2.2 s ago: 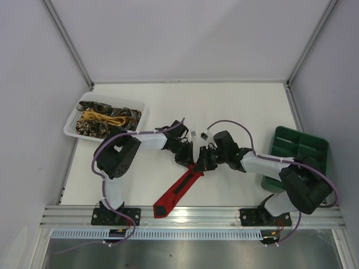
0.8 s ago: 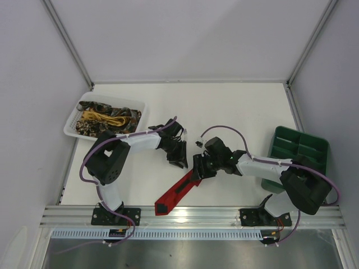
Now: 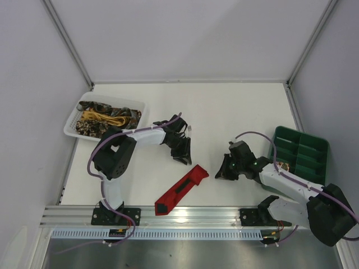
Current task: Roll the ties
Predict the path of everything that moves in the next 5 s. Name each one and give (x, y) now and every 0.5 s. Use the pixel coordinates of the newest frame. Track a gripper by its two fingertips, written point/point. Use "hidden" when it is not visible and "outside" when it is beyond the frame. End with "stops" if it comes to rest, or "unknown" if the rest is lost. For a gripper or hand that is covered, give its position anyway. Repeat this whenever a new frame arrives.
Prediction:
robot's right gripper: (216, 177)/(216, 177) (209, 183)/(209, 183) (204, 176)/(204, 176) (199, 174)/(199, 174) (203, 173)/(203, 174) (202, 175)/(204, 177) (200, 173)/(201, 175) (199, 170)/(200, 171) (194, 169)/(195, 170) (200, 168)/(201, 169) (199, 172)/(201, 173)

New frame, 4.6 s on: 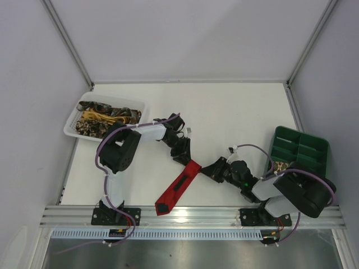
robot's left gripper: (188, 166)/(191, 165) (188, 165)/(191, 165) (187, 165)/(191, 164) (187, 165)/(190, 164) (186, 164)/(190, 163) (186, 164)/(190, 163) (185, 165)/(189, 164) (182, 164)/(188, 163) (171, 159)/(178, 158) (171, 150)/(175, 150) (181, 162)/(184, 161)
robot's right gripper: (200, 169)/(201, 170) (199, 171)/(201, 173) (196, 170)/(197, 171) (196, 169)/(196, 170) (194, 166)/(195, 166) (192, 164)/(192, 165) (195, 162)/(196, 163) (206, 166)/(207, 167) (199, 155)/(200, 155) (190, 161)/(191, 161) (188, 165)/(189, 165)

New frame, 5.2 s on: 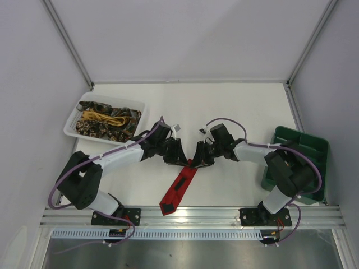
robot's left gripper: (186, 164)/(188, 164) (185, 170)/(187, 169) (183, 174)/(185, 174) (182, 175)/(184, 175) (183, 174)/(186, 173) (183, 174)/(186, 174) (182, 174)/(186, 173) (187, 177)/(189, 176) (185, 180)/(187, 180) stops
robot's right gripper: (189, 167)/(191, 168) (190, 166)/(192, 167) (192, 153)/(198, 154) (189, 161)/(196, 162) (187, 168)/(193, 168) (188, 170)/(191, 170) (189, 170)/(192, 171) (188, 170)/(192, 171) (188, 169)/(192, 170) (188, 171)/(192, 172) (189, 173)/(192, 174)

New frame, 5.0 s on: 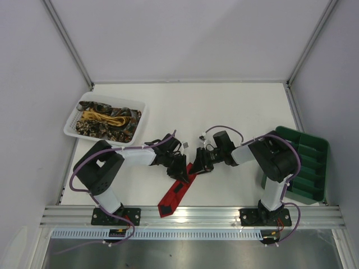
red tie: (177, 189) (178, 189) (180, 184) (181, 187) (181, 189) (179, 191) (184, 181) (183, 181) (182, 179) (180, 180) (179, 181)
robot's left gripper: (187, 181)/(188, 181) (187, 181)/(189, 180) (185, 181)/(188, 181) (176, 183)/(178, 183) (175, 188)/(177, 188) (178, 188)/(179, 188) (186, 176)/(188, 175) (193, 172)/(194, 172) (193, 175)/(193, 175) (191, 175)/(191, 175) (189, 175)/(190, 175)
robot's right gripper: (189, 173)/(192, 174) (188, 172)/(190, 172) (193, 170)/(196, 169) (196, 175)/(199, 173) (192, 174)/(195, 172) (191, 178)/(195, 175) (198, 170)/(201, 169) (196, 169)/(200, 168) (195, 167)/(199, 166) (193, 169)/(197, 168) (189, 172)/(192, 171)

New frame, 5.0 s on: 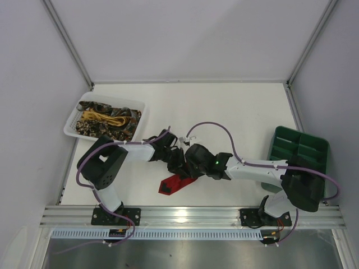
red tie: (179, 181) (173, 179) (172, 179) (169, 178) (166, 177) (169, 173) (174, 170) stops
robot's left gripper: (189, 175)/(190, 175) (188, 176)/(188, 176) (186, 177)/(186, 176) (179, 177)/(183, 176) (175, 176)/(177, 176) (181, 174)/(182, 174) (181, 174)/(184, 174) (176, 170)/(178, 170) (172, 166)/(173, 167) (165, 158)/(166, 158) (167, 164)/(168, 164)
robot's right gripper: (189, 172)/(193, 170) (183, 179)/(191, 174) (180, 179)/(189, 174) (179, 180)/(188, 176) (177, 178)/(186, 174) (178, 179)/(186, 175) (181, 176)/(189, 172) (180, 177)/(189, 173) (180, 178)/(188, 173) (176, 176)/(184, 172) (171, 175)/(179, 171)

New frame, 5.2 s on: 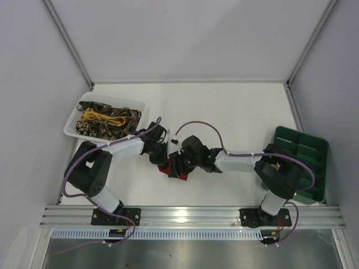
red tie: (173, 169) (172, 167) (172, 166) (172, 166) (173, 165) (173, 164) (174, 163) (175, 163) (175, 163) stops
robot's left gripper: (167, 166)/(167, 166) (165, 162)/(167, 162) (172, 160)/(173, 160) (170, 160)/(171, 160) (169, 162)/(169, 162) (167, 163)/(168, 163) (167, 160)/(167, 160) (168, 159)/(168, 159) stops
robot's right gripper: (169, 175)/(177, 171) (169, 173)/(177, 169) (169, 170)/(176, 167) (170, 168)/(177, 166) (180, 158)/(188, 157) (183, 164)/(192, 164) (178, 162)/(187, 164) (178, 161)/(187, 165) (176, 162)/(186, 166) (175, 161)/(182, 164) (177, 162)/(180, 163)

